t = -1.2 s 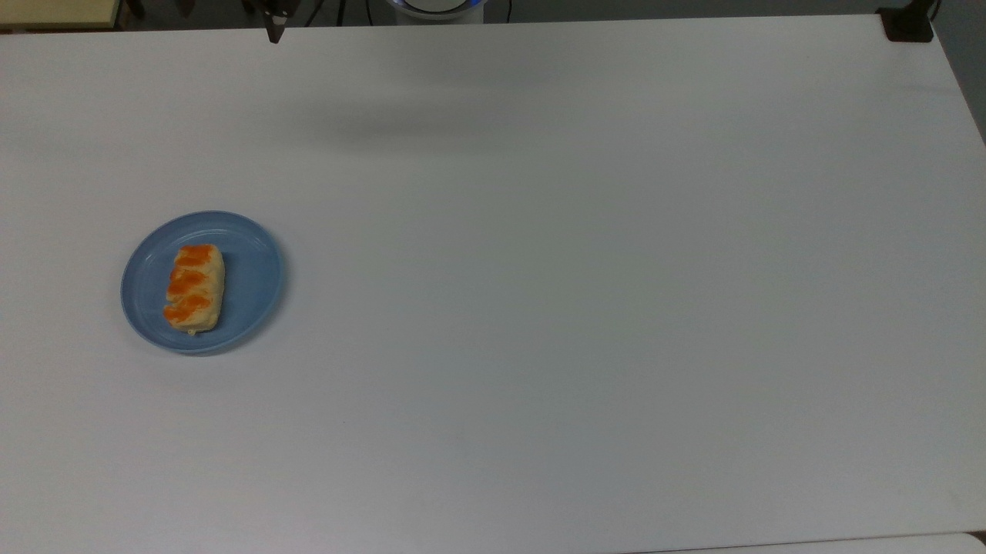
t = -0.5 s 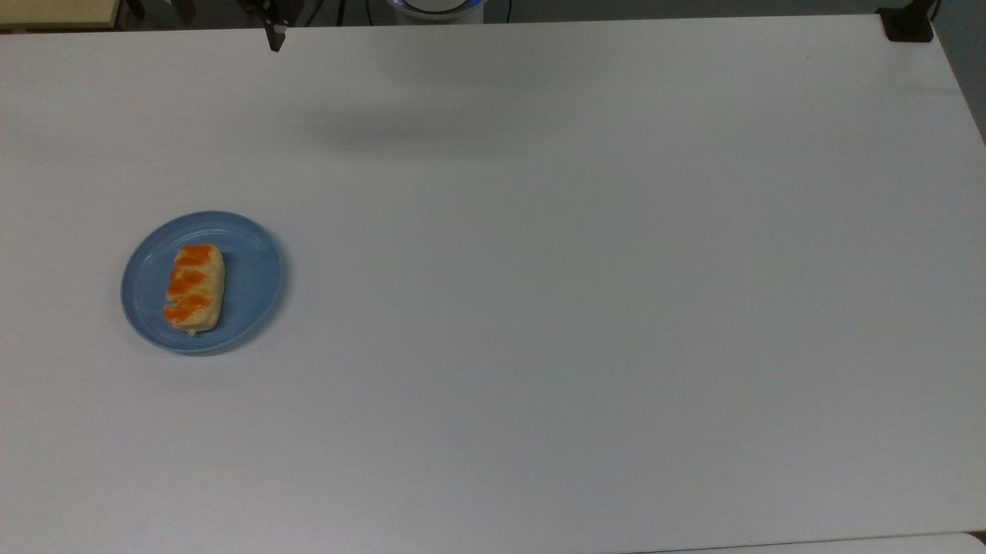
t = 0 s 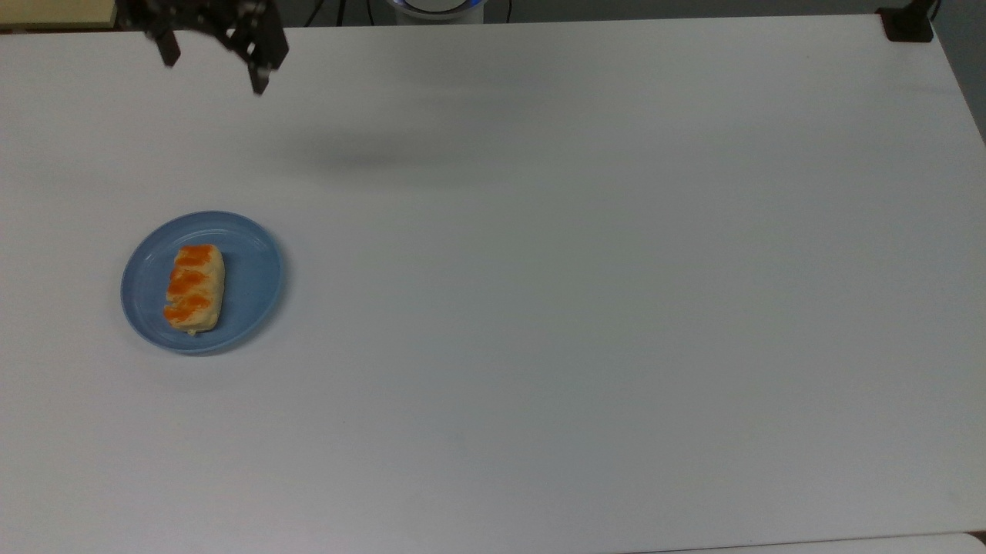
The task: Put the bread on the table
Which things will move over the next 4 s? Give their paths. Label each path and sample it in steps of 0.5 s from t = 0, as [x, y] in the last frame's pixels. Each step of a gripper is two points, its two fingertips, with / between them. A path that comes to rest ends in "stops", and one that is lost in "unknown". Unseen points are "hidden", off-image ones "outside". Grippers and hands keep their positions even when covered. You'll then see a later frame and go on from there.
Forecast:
toasted bread: [194, 288] [194, 288] [194, 288] [192, 290] [188, 292] [290, 249] [538, 183] [680, 141] [710, 134]
gripper: [174, 71]/[255, 96] [136, 199]/[207, 228] [138, 262]/[204, 289] [165, 280]/[200, 294] [181, 289]/[188, 292] [273, 247]/[279, 248] [559, 178]/[565, 178] [705, 121]/[710, 121] [712, 132]/[722, 131]

